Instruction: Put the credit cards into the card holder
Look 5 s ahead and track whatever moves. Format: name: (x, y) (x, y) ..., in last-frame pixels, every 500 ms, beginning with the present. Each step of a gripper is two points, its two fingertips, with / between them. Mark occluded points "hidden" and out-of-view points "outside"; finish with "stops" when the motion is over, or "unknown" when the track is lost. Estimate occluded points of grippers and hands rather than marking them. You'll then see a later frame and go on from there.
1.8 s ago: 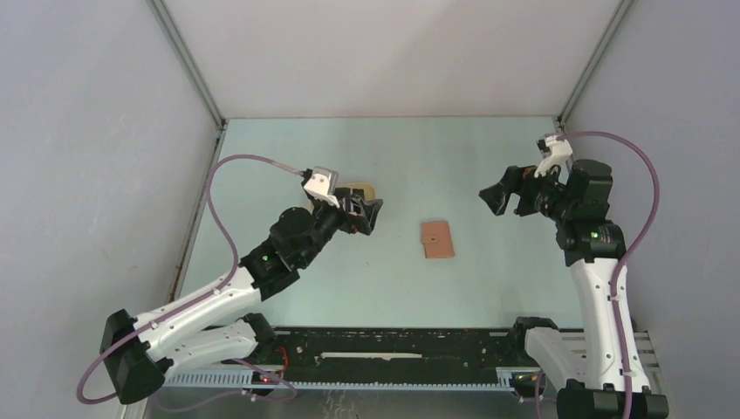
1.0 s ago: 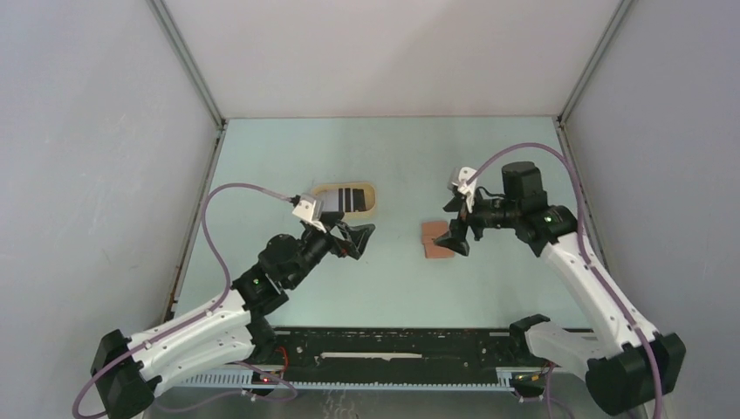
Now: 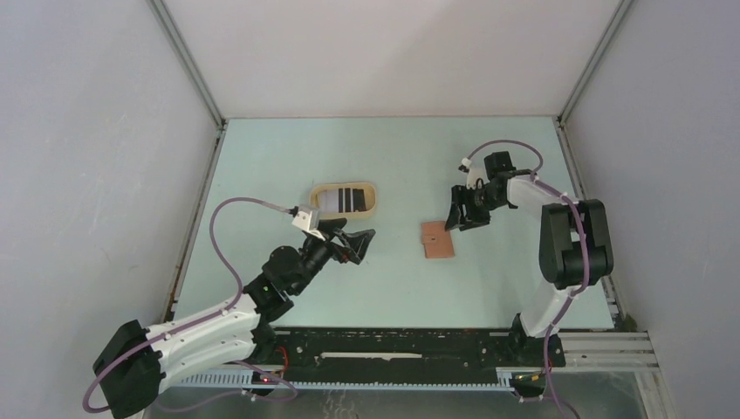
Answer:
brown leather card holder: (437, 240) (434, 241) (430, 243) (427, 244) (423, 244) (422, 245) (422, 247) stops
robot's left gripper: (347, 219)/(372, 229) (347, 218)/(372, 228) (350, 220)/(375, 229) (369, 240)/(385, 242) (393, 232)/(408, 231) (403, 238)/(414, 242) (406, 239)/(418, 244) (409, 245)/(419, 250) (415, 247)/(417, 248) (412, 248)/(412, 248) (402, 253)/(402, 253)
robot's right gripper: (446, 228)/(460, 229) (438, 228)/(449, 231) (436, 231)/(443, 232) (433, 232)/(433, 232) (427, 227)/(427, 227) (423, 230)/(423, 230) stops

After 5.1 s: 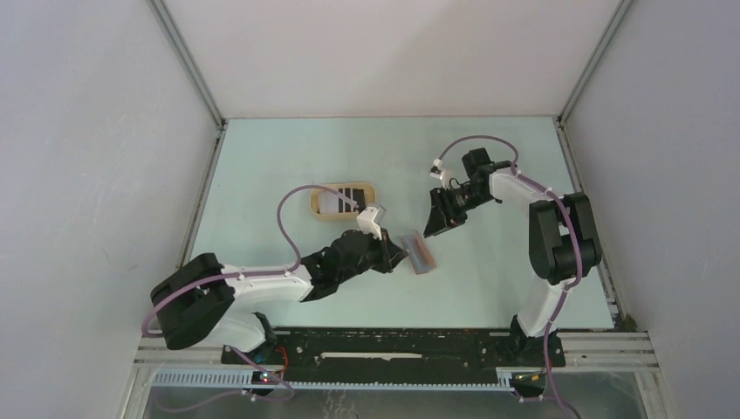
robot's left gripper: (406, 252)/(406, 252) (408, 254)/(408, 254) (407, 256)/(407, 256) (391, 268)/(391, 268) (390, 271)/(390, 271) (397, 264)/(397, 264) (398, 262)/(398, 262) (398, 261)/(398, 261) (394, 264)/(394, 264) (393, 265)/(393, 265) (390, 273)/(390, 273)
robot's right gripper: (426, 234)/(433, 233) (424, 230)/(433, 221) (430, 236)/(439, 228) (440, 238)/(447, 233) (442, 235)/(452, 227) (420, 240)/(425, 230) (412, 257)/(420, 244) (411, 266)/(421, 249) (420, 257)/(431, 242) (421, 250)/(432, 236) (408, 269)/(417, 252)

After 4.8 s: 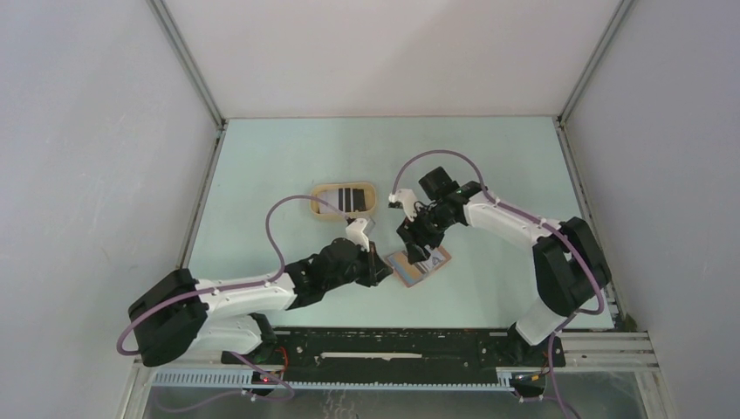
brown leather card holder: (417, 262) (417, 262) (416, 263) (415, 257) (413, 251) (413, 252) (413, 253) (413, 247) (413, 235) stops
robot's left gripper: (391, 269)/(391, 269) (391, 274)/(391, 274) (392, 273)/(392, 273) (390, 275)/(390, 275) (390, 277)/(390, 277) (397, 286)/(397, 286) (402, 294)/(407, 295) (386, 266)/(395, 268) (392, 248)/(400, 249) (402, 227)/(412, 233) (380, 222)/(402, 229)
robot's right gripper: (410, 262)/(419, 247) (405, 273)/(416, 253) (404, 277)/(417, 254) (409, 266)/(422, 246) (416, 253)/(429, 236) (420, 248)/(436, 230) (419, 247)/(436, 228) (419, 250)/(435, 231) (425, 252)/(441, 233) (441, 221)/(456, 206) (443, 227)/(454, 226)

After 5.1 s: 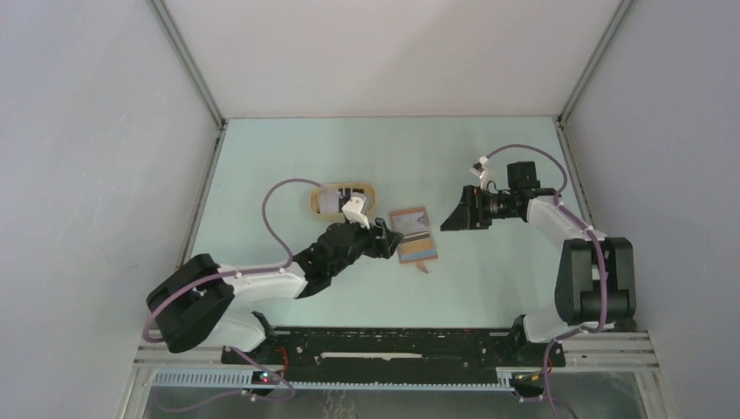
robot's left gripper: (382, 229)/(401, 234) (387, 240)/(399, 242) (392, 241)/(406, 244) (397, 244)/(410, 246) (399, 246)/(411, 248) (400, 245)/(411, 247) (404, 245)/(415, 247) (407, 248)/(417, 250) (408, 248)/(420, 252) (419, 227)/(440, 242) (415, 233)/(433, 247)
robot's right gripper: (441, 227)/(452, 228) (431, 235)/(442, 239) (427, 237)/(437, 241) (426, 236)/(435, 241) (424, 239)/(433, 244) (426, 237)/(433, 242) (429, 235)/(435, 239) stops

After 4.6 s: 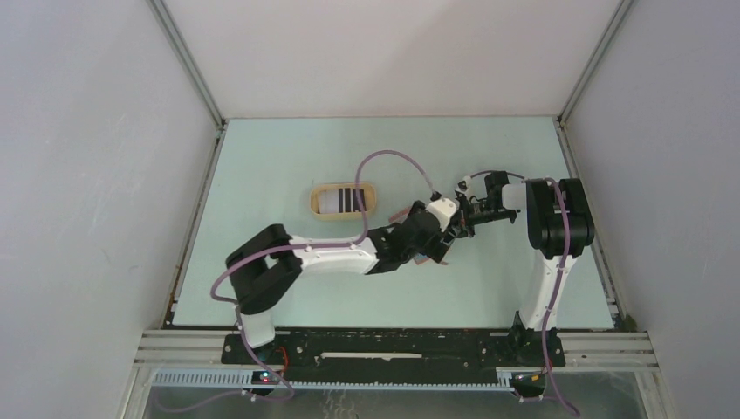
brown leather card holder: (420, 234) (420, 233) (421, 232) (420, 235) (418, 243) (426, 254) stops
robot's left gripper: (425, 226)/(446, 242) (417, 232)/(433, 245) (424, 235)/(432, 242) (427, 229)/(427, 229) (415, 232)/(415, 232) (418, 244)/(418, 244) (413, 249)/(413, 249) (391, 245)/(400, 243) (384, 251)/(386, 250) (394, 254)/(395, 254) (384, 248)/(387, 248)
robot's right gripper: (435, 234)/(435, 234) (435, 234)/(435, 234) (436, 234)/(436, 234) (439, 224)/(443, 232) (457, 205)/(461, 203) (435, 249)/(435, 249) (439, 257)/(439, 257) (438, 257)/(438, 257) (430, 254)/(430, 254) (424, 258)/(424, 258) (433, 237)/(433, 237)

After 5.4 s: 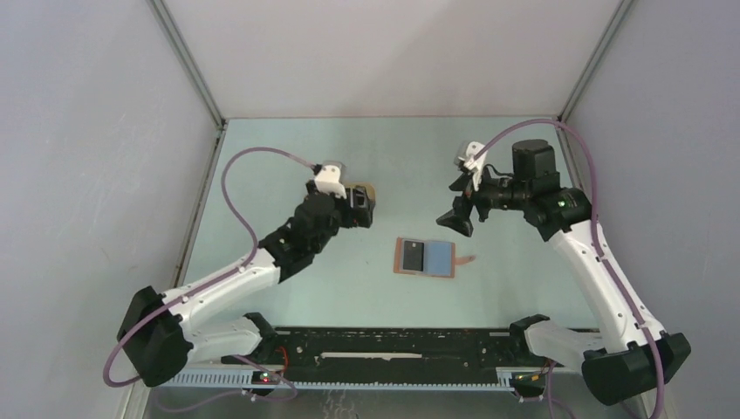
robot's left gripper: (341, 197)/(372, 201) (327, 169)/(356, 173) (338, 177)/(363, 178) (336, 179)/(361, 181) (330, 192)/(355, 195) (329, 192)/(354, 195) (328, 191)/(353, 195) (323, 193)/(342, 196) (317, 199)/(335, 203) (316, 201)/(331, 204) (314, 196)/(325, 198)
robot's right gripper: (438, 219)/(449, 189) (425, 229)/(433, 210) (427, 225)/(437, 210) stops

